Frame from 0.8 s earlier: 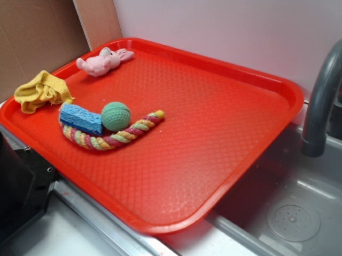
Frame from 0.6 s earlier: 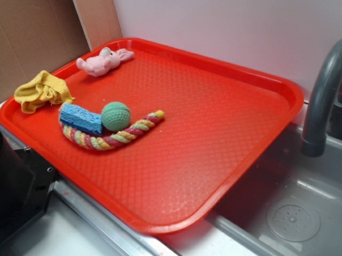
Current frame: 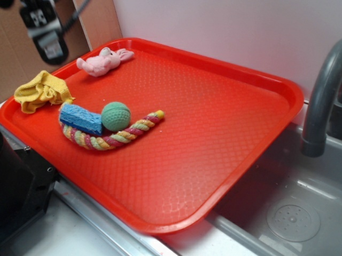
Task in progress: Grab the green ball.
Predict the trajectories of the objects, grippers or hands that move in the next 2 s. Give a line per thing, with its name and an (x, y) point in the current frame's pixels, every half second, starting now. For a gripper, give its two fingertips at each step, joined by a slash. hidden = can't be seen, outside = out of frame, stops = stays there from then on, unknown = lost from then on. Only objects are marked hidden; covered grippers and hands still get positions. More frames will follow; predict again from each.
green ball: (116, 116) (116, 117) (119, 121) (115, 120) (77, 65)
robot's right gripper: (57, 36)/(65, 53) (109, 96)/(110, 119) (116, 119)/(118, 134) (114, 122)/(117, 130) (67, 62)/(75, 67)

